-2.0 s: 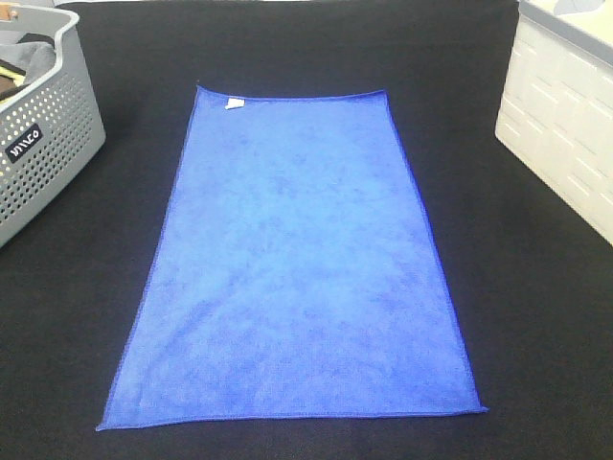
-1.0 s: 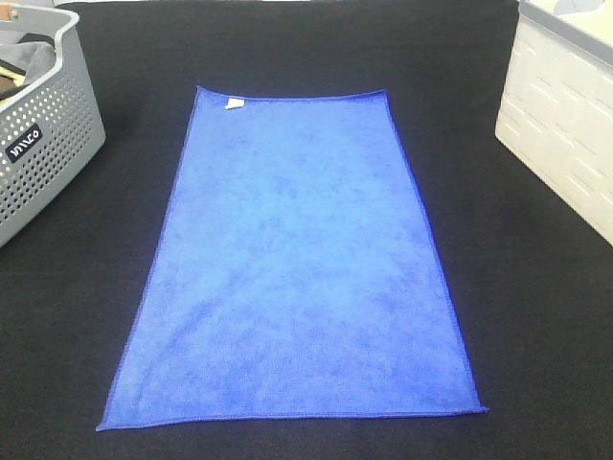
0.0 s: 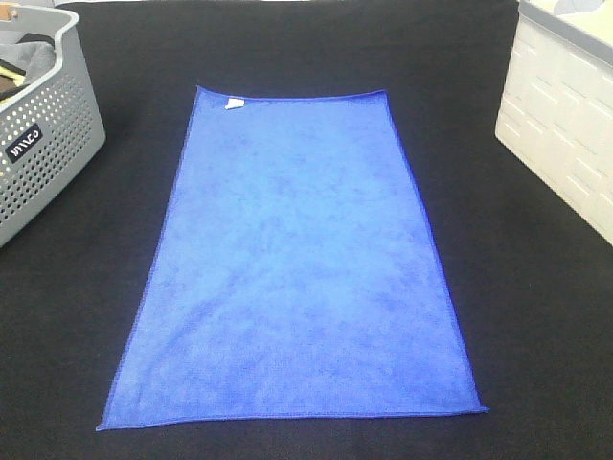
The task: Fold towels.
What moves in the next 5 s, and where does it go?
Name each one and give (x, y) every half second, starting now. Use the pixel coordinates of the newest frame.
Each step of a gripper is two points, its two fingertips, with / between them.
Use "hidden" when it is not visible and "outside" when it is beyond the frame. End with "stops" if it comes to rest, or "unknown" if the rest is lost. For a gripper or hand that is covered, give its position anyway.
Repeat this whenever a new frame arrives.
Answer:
left gripper: outside outside outside outside outside outside outside (103, 334)/(40, 362) (132, 340)/(76, 369) (179, 348)/(129, 371) (156, 360)/(153, 366)
right gripper: outside outside outside outside outside outside outside (462, 324)/(530, 351) (440, 334)/(497, 360) (403, 343)/(455, 359) (426, 356)/(430, 361)

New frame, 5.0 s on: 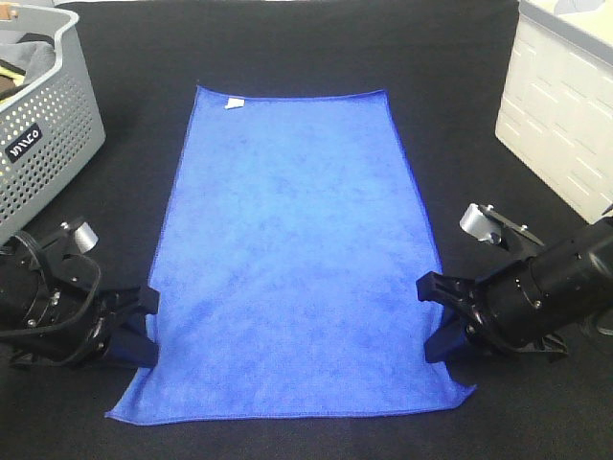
blue towel: (293, 265) (289, 275) (283, 302) (283, 299) (285, 256) (285, 215) (288, 189) stops
left gripper: (156, 360)/(153, 366) (122, 377)/(118, 382) (88, 422)/(85, 429) (85, 399)/(81, 405) (119, 301)/(116, 307) (158, 187)/(155, 191) (185, 123)/(182, 126) (192, 112)/(189, 116) (197, 131)/(169, 138) (199, 162)/(141, 175) (184, 197)/(132, 216)
right gripper: (426, 356)/(430, 361) (442, 365)/(445, 371) (469, 430)/(473, 437) (465, 395)/(469, 402) (430, 281)/(434, 286) (394, 171)/(397, 175) (389, 124)/(392, 127) (389, 123)/(392, 126) (384, 140)/(408, 145) (384, 161)/(433, 169) (402, 180)/(449, 191)

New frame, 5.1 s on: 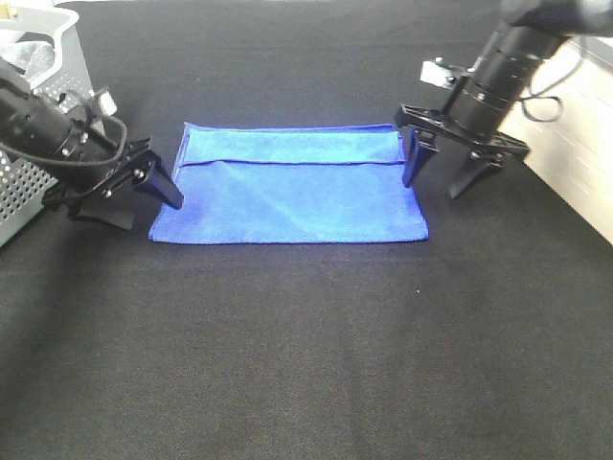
blue towel: (289, 186) (289, 186) (291, 186) (293, 186) (290, 197) (282, 231) (280, 229) (277, 199) (278, 200) stops
left gripper: (180, 206)/(130, 227) (179, 200)/(129, 219) (182, 210)/(149, 223) (186, 221)/(171, 228) (173, 241)/(169, 244) (136, 271)/(132, 275) (130, 252)/(127, 256) (143, 184)/(136, 189) (157, 190)/(133, 199) (172, 195)/(131, 208) (185, 202)/(136, 216)
right gripper: (407, 185)/(453, 196) (418, 211)/(465, 221) (409, 215)/(440, 222) (398, 217)/(412, 222) (398, 231)/(401, 234) (417, 266)/(421, 269) (420, 248)/(424, 251) (402, 177)/(410, 181) (396, 183)/(424, 191) (390, 189)/(438, 201) (385, 193)/(448, 208)

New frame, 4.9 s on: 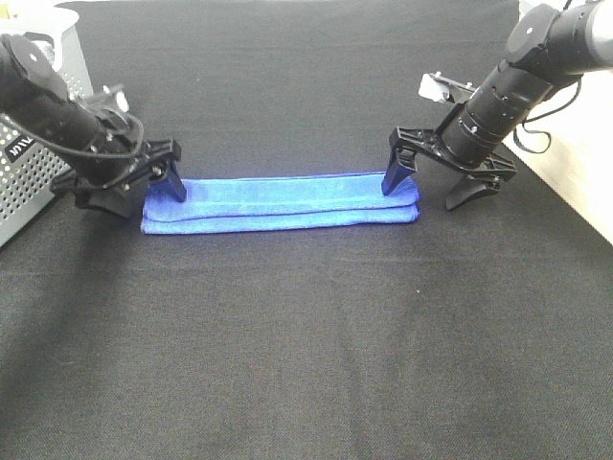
blue towel: (281, 203) (280, 203) (266, 201) (241, 195) (278, 196) (291, 197) stops
left gripper: (183, 199)/(129, 216) (184, 207)/(152, 216) (159, 196)/(154, 200) (155, 156)/(150, 160) (276, 153)/(258, 160) (344, 140)/(288, 157) (288, 82)/(226, 99) (237, 84)/(174, 97) (212, 92)/(148, 102) (192, 95)/(124, 100) outside
right gripper: (385, 193)/(448, 208) (385, 193)/(448, 209) (385, 192)/(449, 210) (388, 176)/(455, 199) (395, 150)/(464, 170) (390, 141)/(463, 161) (338, 114)/(412, 139) (271, 134)/(330, 170) (268, 161)/(320, 199) (311, 162)/(371, 190) (375, 169)/(445, 188)

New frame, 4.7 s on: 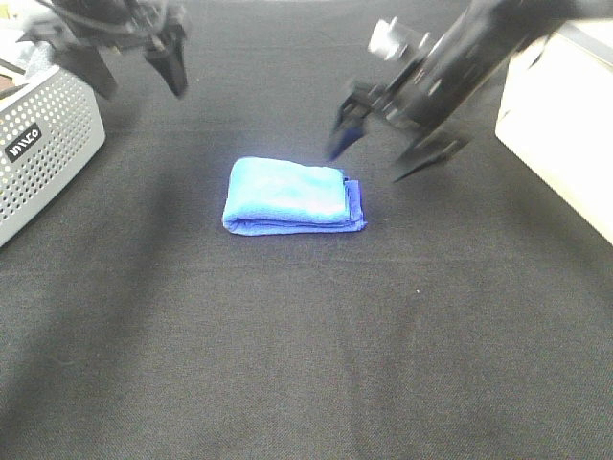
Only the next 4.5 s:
right gripper: (330, 157)/(394, 179) (414, 179)/(490, 195) (498, 201)/(586, 211) outside outside outside outside outside outside outside

